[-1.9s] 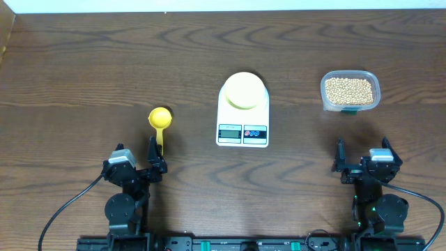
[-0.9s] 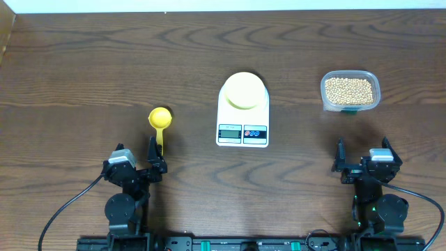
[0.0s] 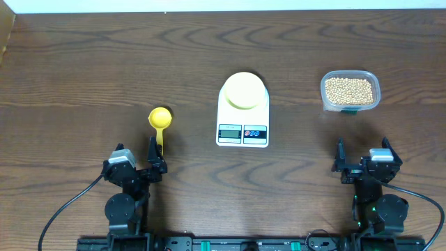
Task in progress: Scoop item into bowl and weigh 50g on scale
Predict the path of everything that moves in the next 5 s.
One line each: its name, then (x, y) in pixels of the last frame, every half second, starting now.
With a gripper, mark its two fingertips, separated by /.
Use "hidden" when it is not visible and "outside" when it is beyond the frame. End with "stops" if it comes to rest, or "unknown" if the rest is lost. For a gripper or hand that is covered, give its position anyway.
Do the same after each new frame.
robot's left gripper: (123, 144)/(153, 139) (123, 144)/(153, 139) (123, 144)/(153, 139) (123, 144)/(153, 139) (123, 144)/(153, 139) (123, 146)/(152, 140) (116, 131)/(148, 124) (117, 126)/(149, 118) (116, 120)/(148, 111) (118, 116)/(150, 108) (120, 115)/(151, 107)

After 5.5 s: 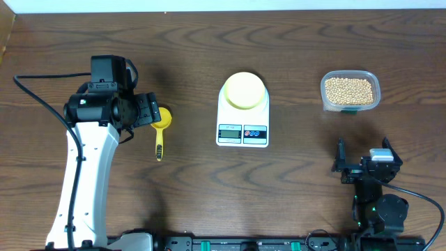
robot's left gripper: (122, 117)/(153, 110) (123, 118)/(154, 111) (123, 118)/(154, 111) (123, 117)/(154, 110) (126, 119)/(156, 113) (128, 121)/(157, 115) (128, 119)/(157, 113) (129, 118)/(158, 112) (132, 120)/(160, 114) stops

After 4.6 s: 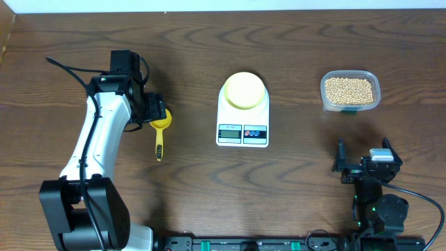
robot's left gripper: (130, 119)/(159, 113) (134, 123)/(161, 118) (133, 117)/(161, 114) (133, 113)/(161, 115) (133, 111)/(161, 113) (136, 114)/(163, 116) (138, 116)/(164, 118) (139, 116)/(164, 118) (143, 116)/(163, 118) (147, 117)/(160, 118) (150, 117)/(156, 117)

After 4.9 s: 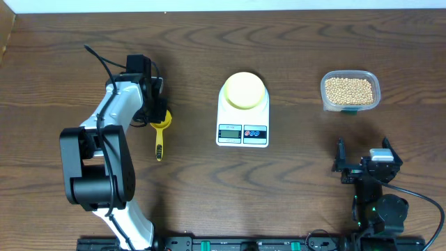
yellow measuring scoop: (160, 128) (162, 128) (164, 129) (164, 125) (170, 118) (173, 115) (173, 115) (173, 115) (173, 115) (174, 113) (169, 93)
robot's left gripper: (150, 117)/(157, 118) (153, 118)/(154, 118) (153, 120)/(154, 120) (151, 115)/(152, 115) (158, 112)/(159, 112) (158, 111)/(159, 110) (158, 111)/(159, 110) (158, 111)/(159, 110) (158, 111)/(159, 110) (158, 111)/(159, 110) (152, 97)/(153, 96)

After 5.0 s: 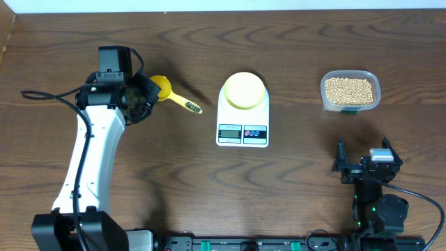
yellow measuring scoop: (169, 93) (177, 87) (185, 90) (198, 90) (198, 88) (199, 79) (201, 78) (216, 79) (227, 82) (235, 85) (246, 89)
robot's left gripper: (152, 97)/(153, 96) (163, 96)/(163, 95) (173, 99)/(173, 98) (184, 99)/(184, 98) (184, 97)/(185, 96) (185, 89)/(185, 88) (189, 89)/(189, 88) (206, 93)/(206, 91) (216, 95)/(216, 94) (225, 99)/(225, 98) (237, 102)/(237, 100)
robot's right gripper: (340, 139)/(381, 140) (340, 139)/(381, 140) (340, 139)/(381, 140) (342, 138)/(382, 140) (349, 132)/(387, 137) (342, 105)/(379, 109) (311, 82)/(336, 79) (286, 75)/(302, 72) (269, 77)/(282, 82) (265, 84)/(279, 93) (264, 85)/(277, 93)

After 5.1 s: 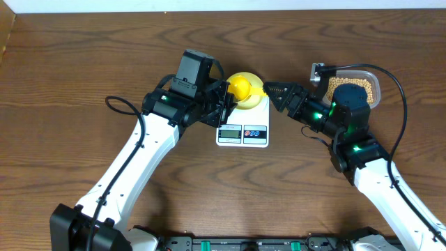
yellow measuring scoop: (248, 89) (254, 91) (254, 91) (257, 90) (264, 90) (287, 83) (298, 67) (308, 70) (315, 68) (316, 70) (316, 71)
robot's left gripper: (236, 102)/(237, 100) (241, 103)/(241, 102) (241, 103)/(241, 101) (241, 104)/(241, 101) (237, 114)/(247, 82) (231, 105)/(255, 88) (217, 105)/(247, 104) (209, 102)/(240, 104) (214, 104)/(245, 115) (219, 108)/(248, 122) (224, 117)/(251, 132)
robot's right gripper: (265, 85)/(277, 92) (268, 85)/(276, 91) (270, 87)/(274, 89) (272, 88)/(272, 88) (274, 88)/(274, 88) (302, 78)/(302, 78) (314, 63)/(314, 63) (321, 65)/(321, 65) (327, 62)/(327, 62) stops

